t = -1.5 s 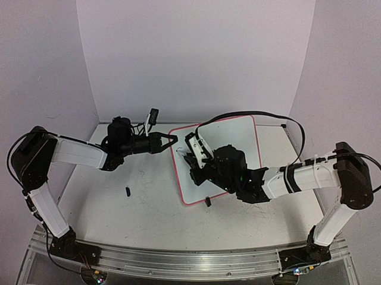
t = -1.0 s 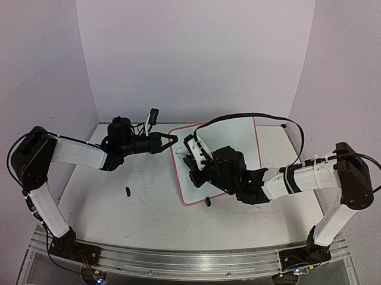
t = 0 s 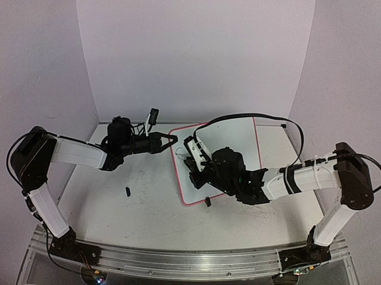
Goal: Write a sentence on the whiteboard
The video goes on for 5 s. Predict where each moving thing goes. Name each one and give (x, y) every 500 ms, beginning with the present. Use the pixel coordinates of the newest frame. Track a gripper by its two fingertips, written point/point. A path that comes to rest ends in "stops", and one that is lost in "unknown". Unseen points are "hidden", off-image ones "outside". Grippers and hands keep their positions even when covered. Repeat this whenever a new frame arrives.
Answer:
white marker pen: (187, 161) (188, 161) (190, 162) (192, 162) (195, 164) (196, 166) (194, 167) (191, 169) (192, 167) (197, 161) (197, 161)
right gripper: (183, 160)/(186, 157) (185, 161)/(188, 158) (187, 161)/(190, 158) (189, 162)/(192, 159) (191, 164)/(194, 160) (193, 165)/(196, 162) (191, 167)/(194, 164) (188, 168)/(191, 165) (188, 166)/(191, 163) (194, 160)/(197, 157) (194, 161)/(197, 157)

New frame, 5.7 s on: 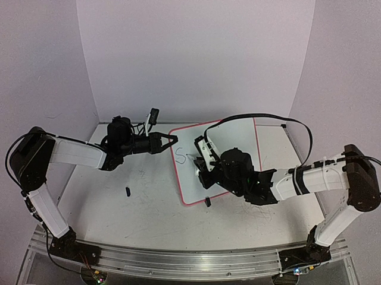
white marker pen: (197, 162) (197, 163) (197, 168) (198, 169) (197, 165) (197, 160) (198, 161) (200, 165) (200, 167) (200, 166) (200, 163)

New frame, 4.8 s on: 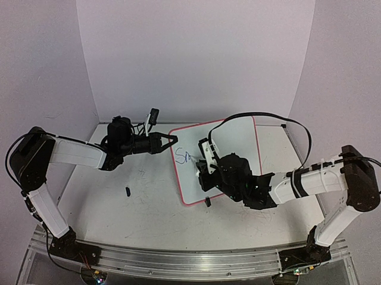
white marker pen: (200, 164) (199, 160) (200, 160) (202, 162) (203, 166) (204, 162) (205, 156) stops
right gripper: (196, 163)/(199, 160) (195, 159)/(198, 156) (195, 159)/(199, 156) (198, 161)/(201, 159) (198, 165)/(201, 163) (199, 162)/(202, 159) (200, 156)/(203, 153) stops

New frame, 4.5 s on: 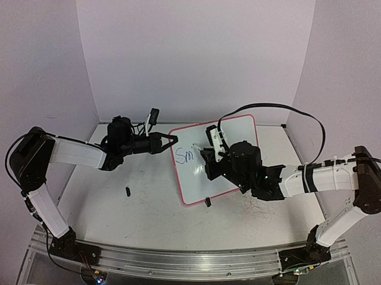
white marker pen: (204, 153) (204, 155) (204, 156) (204, 158) (204, 161) (204, 163) (206, 158) (207, 153) (206, 151) (206, 152) (206, 156)
right gripper: (200, 151)/(203, 148) (200, 154)/(203, 151) (200, 156)/(203, 153) (200, 158)/(203, 155) (200, 160)/(203, 157) (200, 163)/(203, 160) (201, 158)/(204, 155) (203, 152)/(206, 149) (202, 150)/(205, 147) (201, 151)/(204, 148) (202, 155)/(205, 152)

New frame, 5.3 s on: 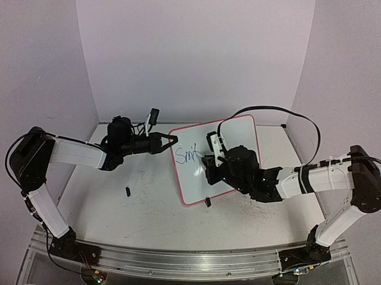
right gripper: (201, 159)/(204, 156) (204, 166)/(207, 163) (206, 157)/(209, 154) (205, 160)/(208, 157) (205, 160)/(208, 157) (206, 159)/(209, 156) (205, 158)/(208, 155) (204, 158)/(207, 155) (204, 160)/(207, 157) (206, 161)/(209, 158) (209, 161)/(211, 158)

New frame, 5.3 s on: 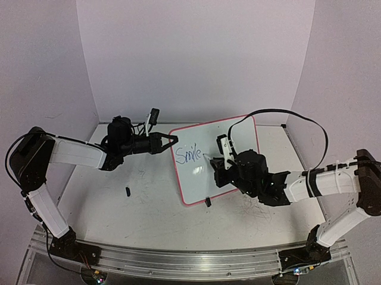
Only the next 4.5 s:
white marker pen: (214, 162) (221, 153) (228, 145) (234, 140) (229, 148) (225, 154) (225, 155) (223, 159) (223, 156) (222, 156)
right gripper: (210, 161)/(213, 158) (217, 152)/(220, 149) (224, 144)/(228, 141) (230, 139)/(233, 136) (225, 147)/(228, 144) (221, 152)/(224, 149) (221, 154)/(224, 151) stops

